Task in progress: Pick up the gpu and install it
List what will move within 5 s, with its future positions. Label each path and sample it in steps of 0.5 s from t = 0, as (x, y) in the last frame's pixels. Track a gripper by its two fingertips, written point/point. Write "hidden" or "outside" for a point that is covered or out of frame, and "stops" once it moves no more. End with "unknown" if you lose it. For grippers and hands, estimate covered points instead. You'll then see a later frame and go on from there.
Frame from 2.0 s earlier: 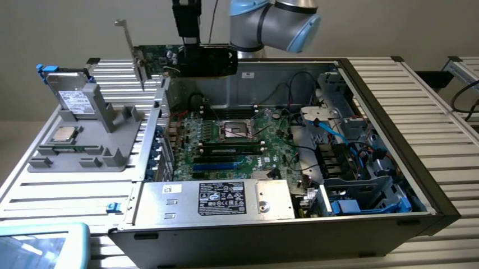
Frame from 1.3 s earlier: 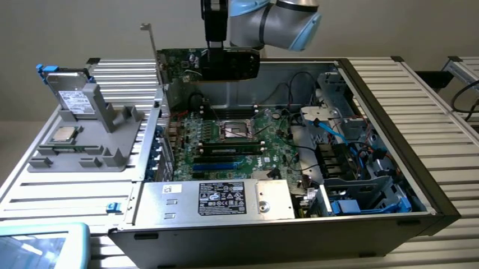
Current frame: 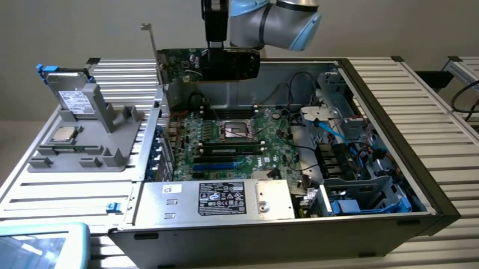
graphics card: (208, 65) (209, 67) (209, 70) (210, 75) (211, 82) (212, 89) (213, 93) (213, 95) (214, 96) (214, 98) (214, 101)
gripper: (218, 53)/(219, 59) (219, 54)/(219, 60) (219, 59)/(219, 65) (219, 65)/(219, 71) (219, 74)/(219, 80) (222, 80)/(222, 86) (223, 84)/(224, 90) (223, 86)/(223, 92) (223, 87)/(223, 93) (224, 89)/(224, 95) (224, 91)/(225, 98)

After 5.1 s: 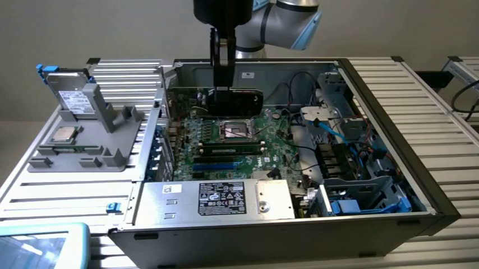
graphics card: (214, 102) (215, 105) (215, 110) (215, 116) (215, 122) (215, 127) (215, 132) (214, 135) (214, 138) (212, 140) (210, 143)
gripper: (224, 92)/(225, 98) (224, 96)/(225, 103) (224, 101)/(224, 107) (224, 108)/(224, 115) (224, 116)/(225, 123) (225, 120)/(225, 127) (225, 124)/(225, 130) (225, 127)/(225, 134) (224, 130)/(225, 137) (222, 133)/(223, 140) (220, 136)/(220, 143)

